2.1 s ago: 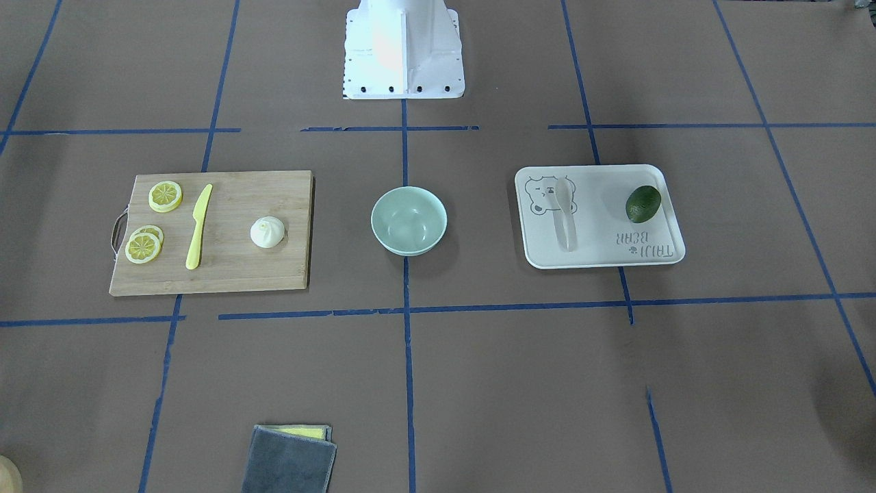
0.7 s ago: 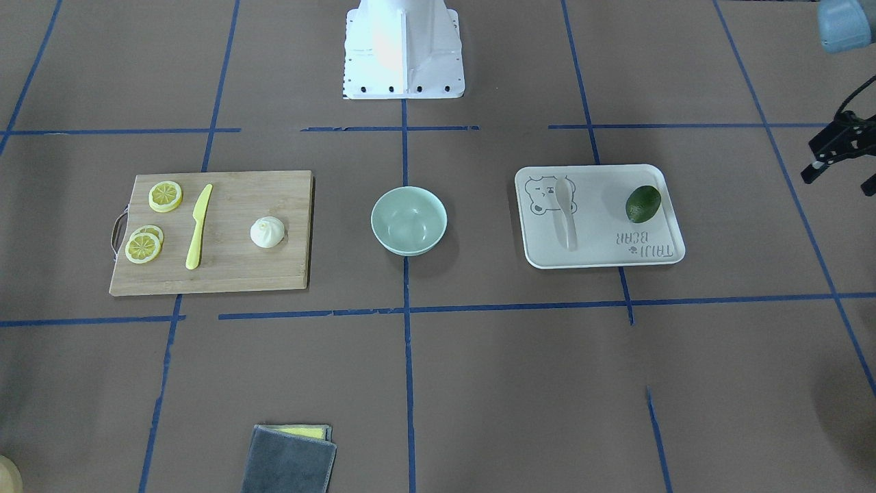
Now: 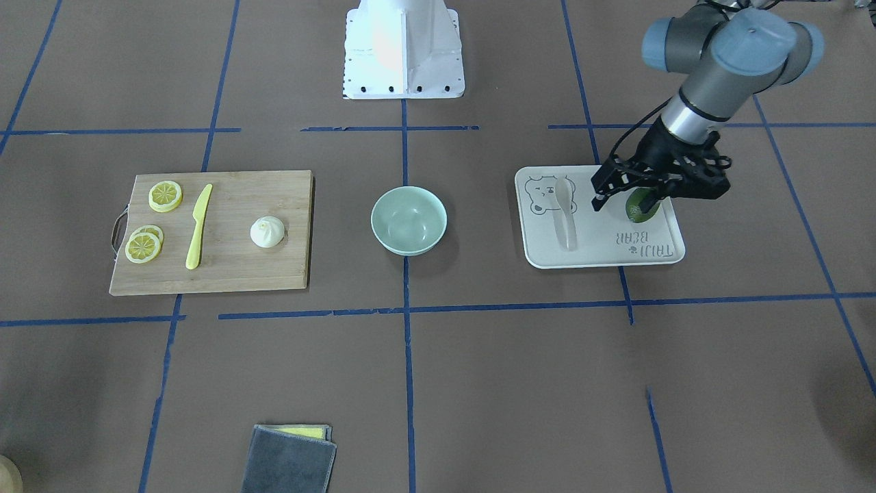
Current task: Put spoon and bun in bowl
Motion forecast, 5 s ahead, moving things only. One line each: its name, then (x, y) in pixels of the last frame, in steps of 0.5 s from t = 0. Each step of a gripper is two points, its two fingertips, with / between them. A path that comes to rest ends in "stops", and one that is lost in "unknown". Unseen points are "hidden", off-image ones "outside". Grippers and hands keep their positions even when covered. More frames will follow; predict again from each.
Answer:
white spoon: (565, 211) (565, 211) (565, 211) (565, 211) (564, 210) (561, 208) (535, 208) (491, 209) (472, 214) (457, 220) (447, 225)
robot's left gripper: (645, 211)/(601, 209) (589, 225)/(548, 225) (579, 224)/(541, 225) (578, 224)/(544, 225) (570, 225)/(553, 226) (561, 222)/(558, 222) (546, 219)/(542, 219) (491, 224)/(488, 225) (469, 236)/(466, 236) (456, 239)/(453, 239) (452, 242)/(449, 242)
robot's right gripper: outside (46, 207)/outside (65, 206)/(5, 212) (82, 198)/(24, 203) (87, 195)/(29, 201) (101, 198)/(43, 203) (170, 211)/(113, 214) (244, 224)/(193, 226) (278, 231)/(228, 232) (284, 234)/(236, 235) (291, 233)/(245, 235)

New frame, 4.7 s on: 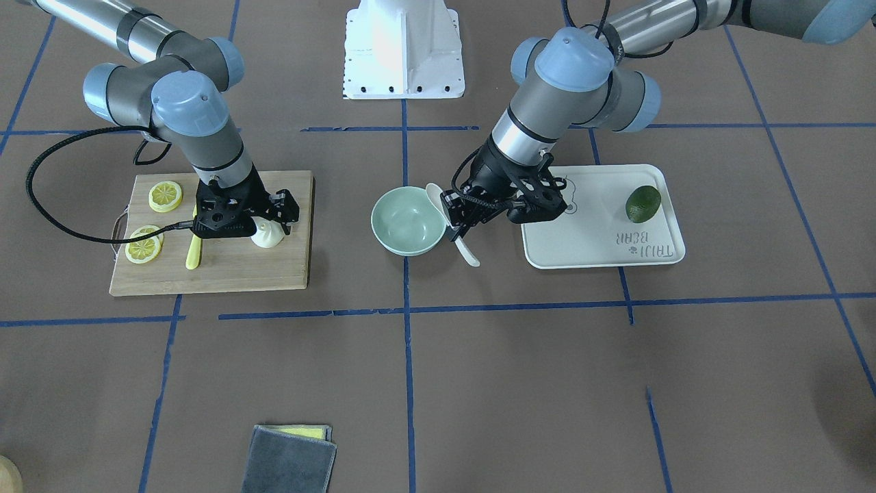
white spoon: (450, 222) (444, 227) (436, 232) (423, 235) (411, 238) stops
white bun: (267, 231) (269, 232) (271, 233) (270, 236) (270, 238) (284, 237) (343, 234) (380, 226) (407, 216) (413, 212) (411, 209)
robot's left gripper: (453, 241)/(450, 241) (451, 241)/(448, 242) (435, 253)/(432, 254) (424, 252)/(421, 252) (421, 242)/(414, 243) (442, 222)/(404, 224) (496, 217)/(447, 219) (584, 227)/(528, 230) (694, 249)/(630, 251) (805, 257)/(731, 259) outside/(841, 248)
robot's right gripper: (287, 233)/(239, 235) (289, 234)/(253, 235) (280, 234)/(267, 234) (274, 236)/(265, 237) (275, 238)/(268, 238) (287, 237)/(281, 238) (343, 233)/(337, 234) (401, 229)/(395, 231) (421, 216)/(411, 218) (444, 206)/(401, 213) (448, 203)/(398, 212)

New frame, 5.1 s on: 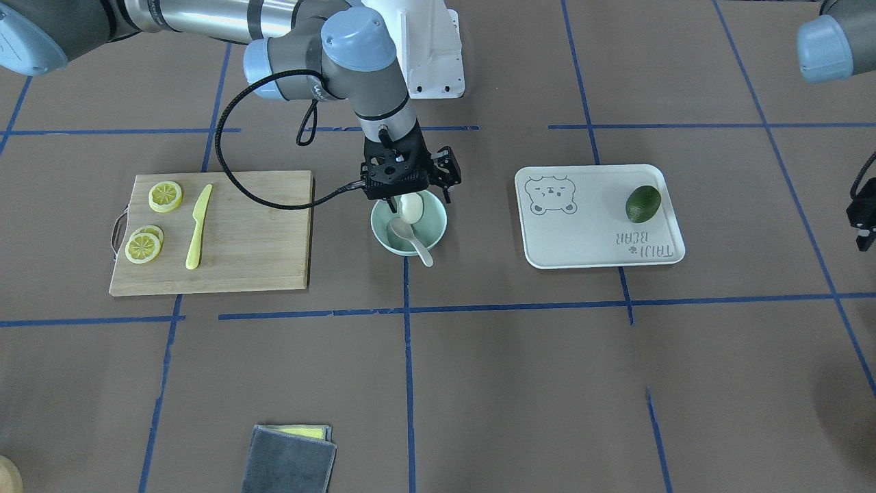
robot's left gripper: outside/(863, 246) outside outside outside outside outside stops
robot's right gripper: (448, 204)/(398, 212) (444, 203)/(394, 211) (370, 210)/(318, 218) (247, 234)/(191, 243) (76, 246)/(11, 260) outside outside outside outside outside outside

